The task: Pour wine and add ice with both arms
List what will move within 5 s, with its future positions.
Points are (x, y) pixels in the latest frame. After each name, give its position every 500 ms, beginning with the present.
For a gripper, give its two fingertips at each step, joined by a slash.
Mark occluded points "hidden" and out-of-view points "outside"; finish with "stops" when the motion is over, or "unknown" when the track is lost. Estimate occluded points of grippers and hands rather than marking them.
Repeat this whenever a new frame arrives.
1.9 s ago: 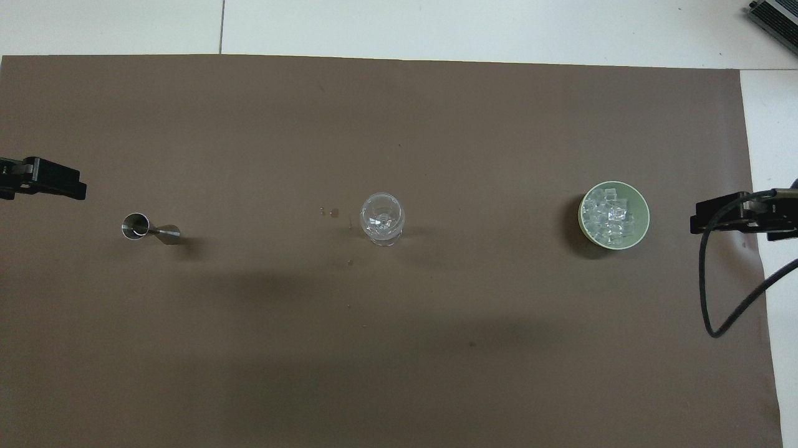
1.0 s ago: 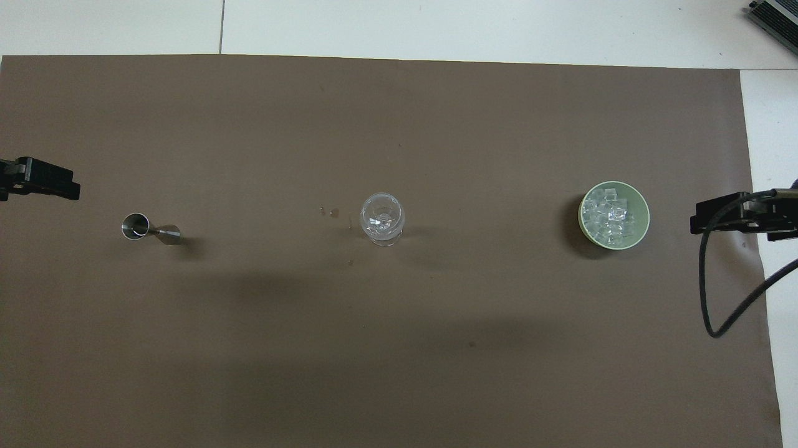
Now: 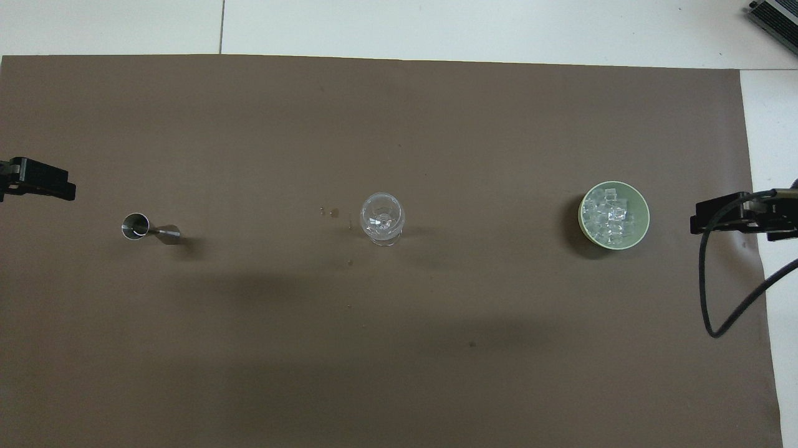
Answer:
robot's left gripper: (68, 192)/(1, 193) (64, 189)/outside (58, 188)/outside (62, 191)/(17, 232) (68, 183)/(33, 234) (50, 190)/(32, 245) (60, 204)/(54, 257) (78, 213)/(77, 262) (86, 209)/(89, 257) (94, 206)/(99, 252) (94, 205)/(100, 252)

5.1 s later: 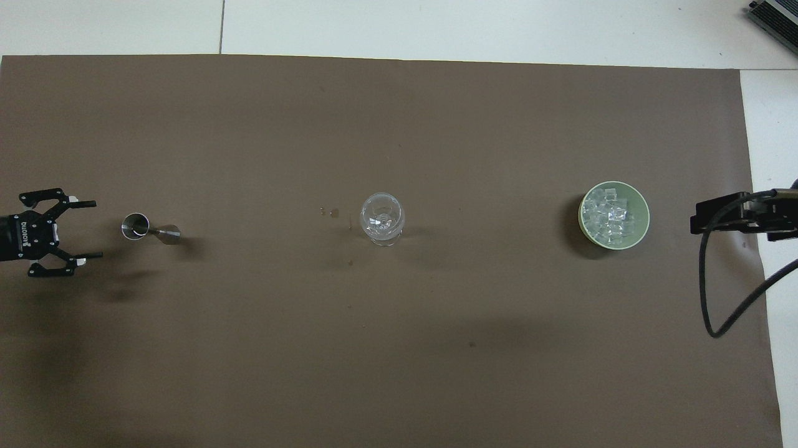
robot's left gripper: (95, 205)/(101, 251) (101, 202)/(107, 248) (110, 206)/(115, 252) (121, 211)/(124, 255) (126, 212)/(129, 257) (128, 210)/(132, 254) (137, 210)/(141, 254) (143, 212)/(147, 256) (146, 211)/(150, 255) stops

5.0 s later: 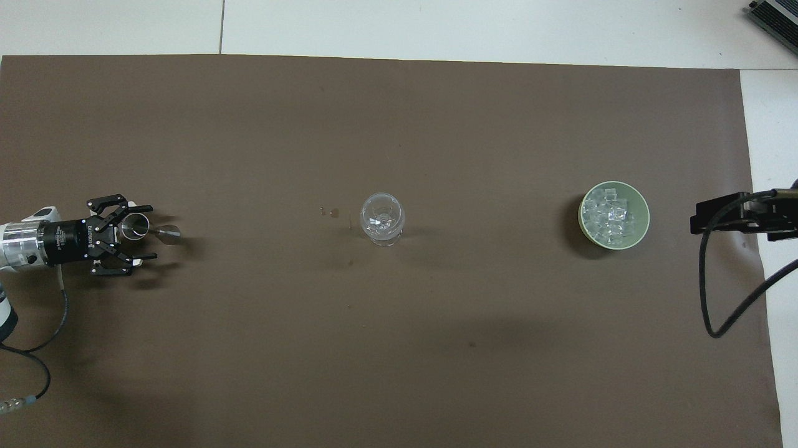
steel jigger: (150, 229) (150, 229) (150, 229) (150, 229) (150, 229) (153, 225) (157, 218) (187, 186) (221, 168) (225, 165) (256, 143)
robot's left gripper: (152, 210)/(156, 252) (157, 216)/(160, 245) (159, 219)/(161, 242) (161, 224)/(162, 236) (161, 224)/(162, 235) (163, 222)/(164, 232) (170, 207)/(171, 217) (195, 181)/(197, 192) (231, 163)/(233, 174) (236, 155)/(238, 166) (261, 139)/(264, 151)

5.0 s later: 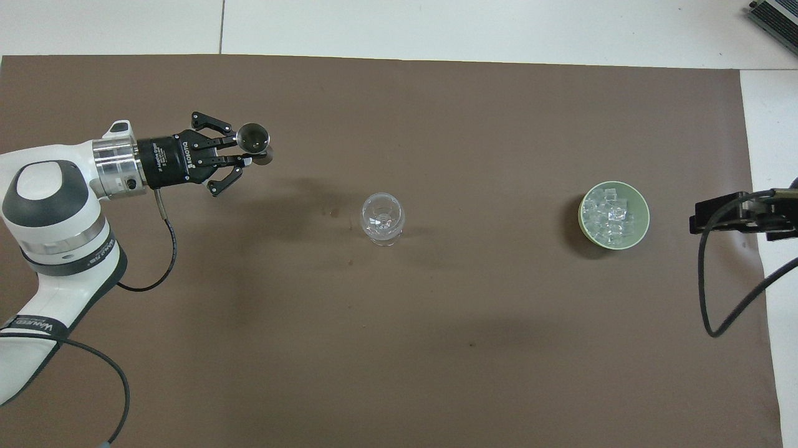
steel jigger: (256, 143) (275, 148) (289, 153) (326, 168) (339, 176) (349, 183) (350, 184) (352, 185) (355, 185) (353, 184) (350, 182)
robot's left gripper: (260, 139)/(263, 151) (286, 146)/(289, 158) (305, 152)/(308, 164) (322, 159)/(326, 171) (332, 167)/(335, 179) (342, 172)/(345, 184) (343, 171)/(345, 182) (345, 170)/(347, 182) (349, 171)/(350, 183) (348, 170)/(349, 181) (344, 167)/(344, 179)
robot's right gripper: (769, 232)/(697, 225) (765, 227)/(694, 219) (769, 218)/(700, 210) stops

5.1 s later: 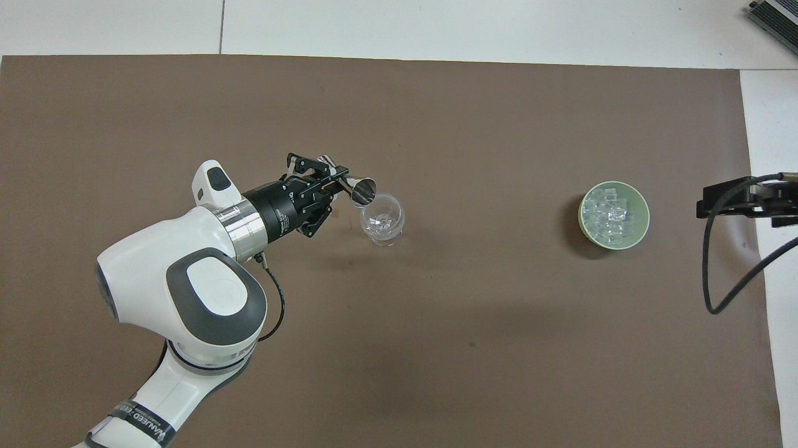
robot's left gripper: (344, 167)/(345, 179) (348, 169)/(348, 180) (345, 170)/(345, 180) (351, 172)/(349, 182) (351, 171)/(349, 180) (351, 168)/(348, 177) (349, 164)/(346, 173) (352, 163)/(348, 171) (365, 166)/(359, 174) (366, 163)/(360, 171) (365, 160)/(358, 167)

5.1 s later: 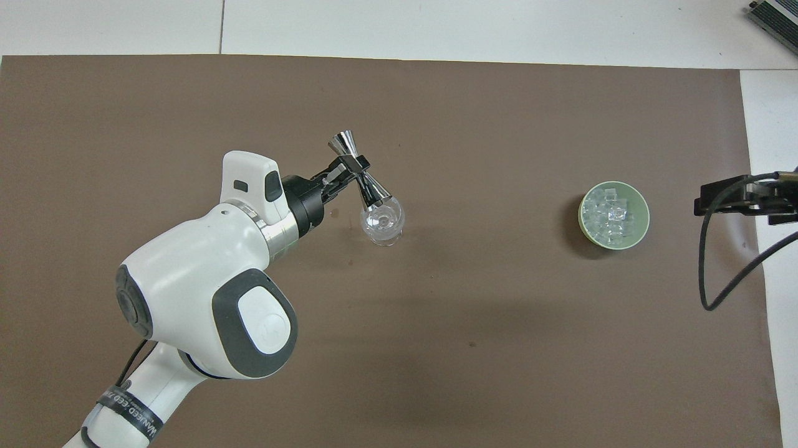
steel jigger: (360, 171) (360, 168) (360, 169) (316, 165) (229, 165) (168, 176) (145, 190) (129, 204) (130, 206) stops
robot's left gripper: (364, 158)/(357, 165) (364, 156)/(358, 163) (363, 158)/(357, 166) (267, 143)/(266, 154) (170, 156)/(173, 169) (148, 171)/(152, 183) (146, 182)/(151, 194) (137, 198)/(141, 209) (141, 200)/(145, 210) stops
robot's right gripper: (770, 216)/(701, 207) (771, 216)/(701, 207) (771, 216)/(701, 207) (770, 216)/(701, 208) (759, 214)/(691, 217) (724, 199)/(669, 221) (680, 185)/(635, 212) (654, 186)/(616, 214) (640, 188)/(605, 216) (636, 193)/(602, 221) (629, 199)/(599, 223)

